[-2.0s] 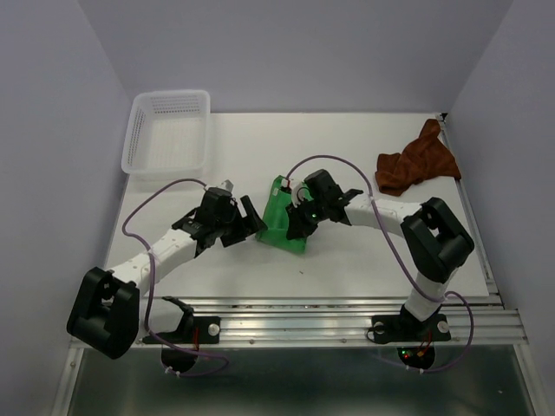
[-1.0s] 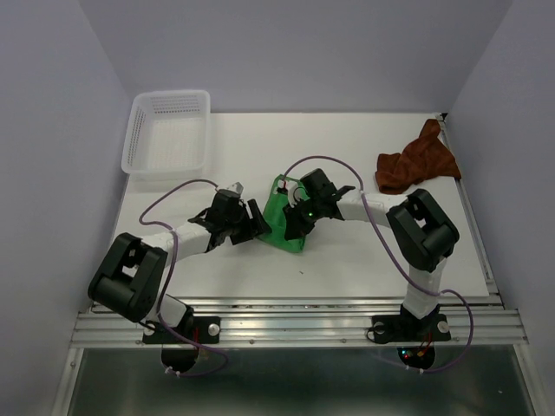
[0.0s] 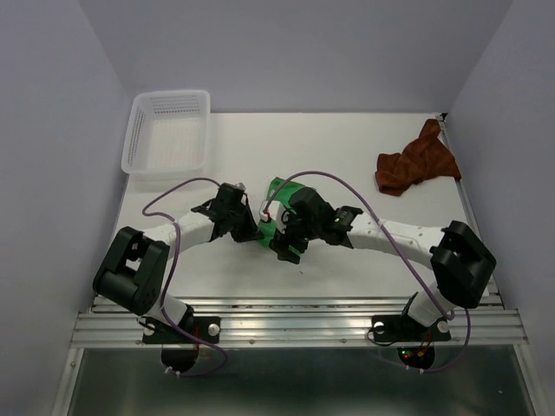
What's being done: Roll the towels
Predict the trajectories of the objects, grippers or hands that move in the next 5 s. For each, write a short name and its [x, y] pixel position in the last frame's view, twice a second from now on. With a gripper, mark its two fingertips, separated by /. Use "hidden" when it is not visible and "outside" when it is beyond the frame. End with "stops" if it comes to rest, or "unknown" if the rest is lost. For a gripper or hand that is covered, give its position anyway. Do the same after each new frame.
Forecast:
robot's left gripper: [262, 236]/[262, 236] [262, 238]/[262, 238] [262, 236]/[266, 233] [252, 233]/[272, 222] [251, 231]/[271, 220] [257, 228]/[276, 218] [270, 221]/[282, 214] [277, 219]/[278, 219] [271, 232]/[272, 231] [268, 234]/[269, 233] [257, 238]/[274, 227]
robot's right gripper: [277, 258]/[283, 236] [281, 262]/[287, 241] [285, 241]/[286, 239] [278, 247]/[280, 246] [283, 237]/[285, 237] [289, 232]/[290, 232] [291, 232]/[292, 233] [292, 220]/[301, 219] [282, 253]/[292, 235] [285, 259]/[293, 242] [288, 250]/[290, 248]

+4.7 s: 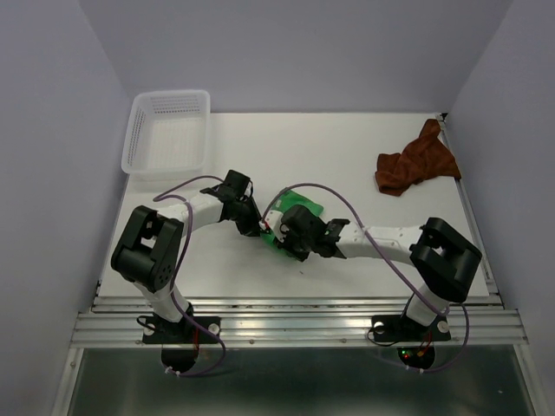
green towel: [292, 222] [291, 218] [300, 213] [309, 209] [310, 208] [310, 205] [303, 211] [296, 219] [299, 217] [301, 215] [303, 212]
robot's left gripper: [268, 234]/[269, 233] [254, 232]/[274, 219] [256, 221]/[278, 207] [269, 218]/[290, 206] [282, 213]/[298, 204] [289, 206]/[292, 205] [281, 213]/[284, 212] [275, 223]/[277, 222] [275, 224]/[278, 223] [261, 229]/[284, 214] [264, 219]/[286, 206]
robot's right gripper: [288, 252]/[290, 249] [289, 243]/[291, 242] [296, 234]/[298, 234] [305, 230]/[306, 231] [306, 228]/[307, 229] [306, 219]/[314, 223] [285, 232]/[303, 215] [277, 255]/[293, 233] [288, 244]/[295, 236] [292, 235]/[296, 233] [299, 228]/[301, 228]

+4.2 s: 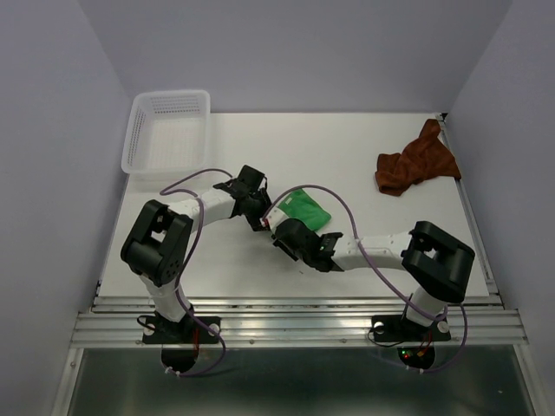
green towel: [300, 217] [302, 214] [304, 211] [306, 209] [307, 207] [302, 211] [302, 215] stops
robot's left gripper: [271, 228]/[281, 222] [262, 223]/[284, 209] [268, 215]/[290, 202] [280, 209]/[302, 198] [295, 206]/[299, 204] [285, 211]/[290, 209] [284, 217]/[288, 215] [284, 218]/[289, 216] [283, 219]/[288, 216] [283, 219]/[288, 217] [274, 217]/[296, 207]
robot's right gripper: [289, 241]/[292, 238] [296, 230]/[299, 228] [300, 224]/[302, 224] [308, 220]/[310, 221] [310, 216]/[315, 221] [291, 221]/[308, 211] [278, 244]/[298, 224] [285, 241]/[308, 223] [287, 240]/[310, 222] [299, 234]/[303, 232] [303, 229]/[307, 227]

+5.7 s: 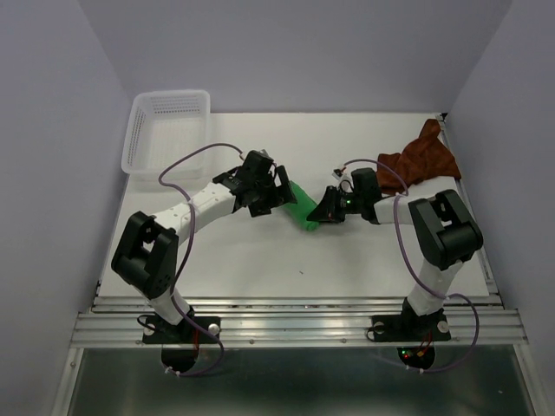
green towel: [302, 206] [307, 202] [308, 202] [309, 201] [311, 198] [287, 178] [212, 115] [168, 95] [177, 101] [175, 101] [176, 106]
robot's left gripper: [272, 211]/[296, 201] [278, 215]/[302, 206] [289, 210]/[311, 199] [296, 206]/[315, 196] [306, 199]/[313, 196] [289, 183]/[296, 180] [210, 121]/[214, 115] [163, 99]/[166, 92] [172, 104]/[174, 98] stops
robot's right gripper: [308, 218]/[310, 219] [314, 214]/[315, 216] [315, 213]/[316, 216] [315, 214]/[317, 216] [315, 208]/[323, 217] [324, 194]/[338, 201] [337, 190]/[356, 197] [338, 188]/[359, 197] [335, 186]/[357, 195] [333, 185]/[355, 194] [330, 188]/[351, 197]

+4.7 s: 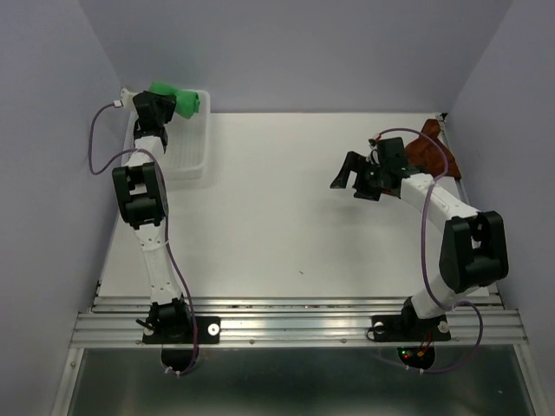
green towel: [174, 100] [177, 109] [175, 116] [176, 119] stops
brown towel: [418, 162] [418, 162] [418, 162] [418, 162] [418, 162] [418, 162] [418, 162] [418, 162] [417, 162] [371, 151] [328, 170]
robot's left gripper: [170, 103]/[171, 97] [172, 113]/[174, 107] [171, 119]/[172, 113] [172, 128]/[174, 117] [172, 135]/[177, 115] [171, 136]/[178, 114] [162, 116]/[170, 92] [169, 156]/[184, 132] [198, 194]/[217, 173] [188, 193]/[209, 172] [186, 194]/[207, 175]
robot's right gripper: [331, 186]/[353, 195] [330, 188]/[351, 197] [330, 187]/[351, 196] [330, 186]/[351, 195] [330, 186]/[351, 194] [329, 188]/[350, 195] [332, 179]/[355, 187] [388, 159]/[413, 173] [392, 176]/[412, 184] [381, 144]/[381, 144] [346, 100]/[346, 100]

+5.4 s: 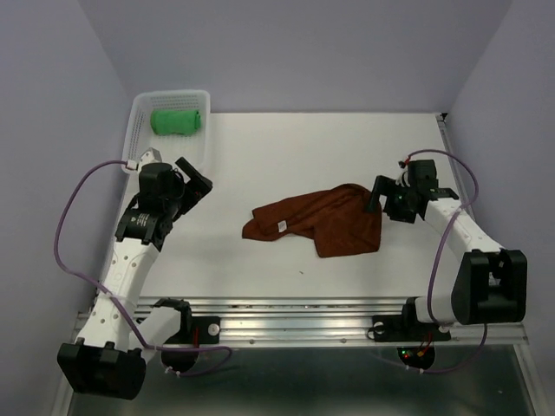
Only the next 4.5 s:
brown towel: [323, 219] [325, 221] [325, 221] [325, 221] [325, 221] [323, 222] [323, 222] [323, 222] [319, 218] [310, 207]
robot's left gripper: [188, 201]/[210, 182] [229, 219]/[252, 207] [261, 222]/[277, 219] [264, 227]/[274, 226] [267, 226]/[267, 226] [265, 220]/[265, 220] [265, 220]/[265, 220] [264, 219]/[264, 219] [260, 219]/[260, 219] [248, 176]/[248, 176]
robot's right gripper: [363, 208]/[388, 215] [372, 203]/[400, 210] [371, 206]/[398, 213] [371, 207]/[399, 214] [365, 212]/[393, 217] [355, 223]/[376, 223] [357, 226]/[370, 226] [356, 227]/[364, 227] [363, 227]/[363, 227] [384, 183]/[384, 183]

